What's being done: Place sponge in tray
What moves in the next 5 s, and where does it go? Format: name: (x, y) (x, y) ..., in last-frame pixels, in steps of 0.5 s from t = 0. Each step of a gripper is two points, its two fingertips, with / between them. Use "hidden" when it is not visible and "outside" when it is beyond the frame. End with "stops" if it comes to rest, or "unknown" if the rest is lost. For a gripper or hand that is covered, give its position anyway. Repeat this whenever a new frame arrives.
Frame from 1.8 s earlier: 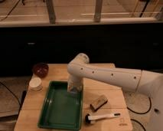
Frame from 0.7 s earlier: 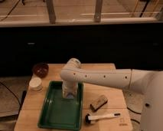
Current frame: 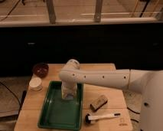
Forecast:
robot's right gripper: (69, 98)/(68, 99) (69, 99)/(67, 99) (69, 99)/(67, 100) (69, 100)/(67, 100) (70, 100)/(66, 101) (71, 100)/(67, 101) (71, 100)/(67, 102) (72, 100)/(66, 102) (73, 100)/(65, 103) (74, 99)/(64, 103) (76, 98)/(62, 104)

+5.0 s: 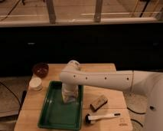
blue sponge: (70, 98) (75, 100) stops

